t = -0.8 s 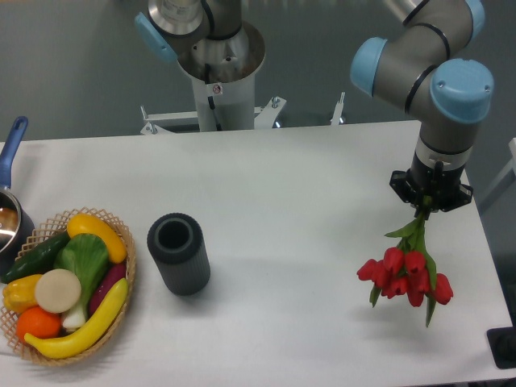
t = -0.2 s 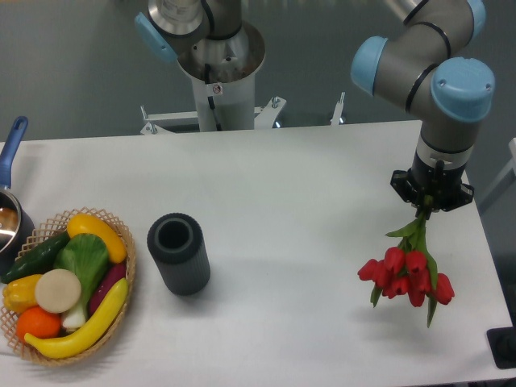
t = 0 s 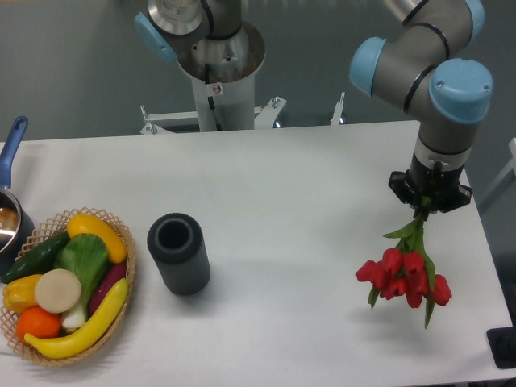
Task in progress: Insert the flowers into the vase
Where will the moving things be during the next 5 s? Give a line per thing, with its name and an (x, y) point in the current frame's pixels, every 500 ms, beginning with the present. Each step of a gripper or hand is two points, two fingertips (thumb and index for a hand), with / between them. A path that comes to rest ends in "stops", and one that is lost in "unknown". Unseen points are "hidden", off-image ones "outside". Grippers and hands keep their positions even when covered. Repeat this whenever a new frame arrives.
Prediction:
red tulip bouquet: (406, 269) (384, 286) (349, 303) (290, 309) (234, 287) (201, 240) (168, 195) (150, 182) (135, 174) (124, 171) (127, 178)
gripper: (419, 214)/(418, 214) (404, 226)/(404, 226) (356, 256)/(356, 256) (303, 270)/(303, 270) (250, 271)/(250, 271) (216, 244)/(216, 244) (188, 214)/(188, 214) (162, 192)/(162, 192) (147, 192)/(147, 192) (149, 201)/(149, 201) (152, 206)/(152, 206)

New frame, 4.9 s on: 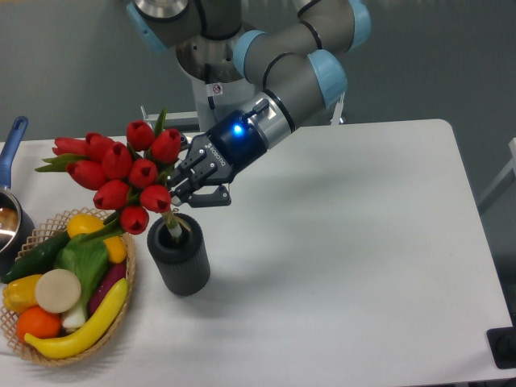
red tulip bouquet: (127, 177) (130, 186) (131, 201) (131, 210) (131, 213) (131, 216) (131, 222) (140, 233) (145, 237) (145, 221) (146, 195)
dark gray ribbed vase: (179, 254) (179, 254) (179, 254) (179, 254) (179, 254) (179, 254) (179, 254) (179, 254) (179, 254) (179, 242) (179, 221)
human hand: outside outside outside outside outside outside outside outside (123, 376)/(122, 363) (155, 318)/(133, 307) (198, 238)/(147, 228)
gripper: (152, 206)/(151, 205) (155, 213)/(155, 213) (158, 219)/(157, 219) (160, 231)/(159, 230) (158, 229)/(156, 227) (160, 234)/(156, 227) (161, 235)/(155, 226) (171, 241)/(154, 215) (188, 237)/(163, 204) (227, 219)/(192, 185) (296, 193)/(251, 167)

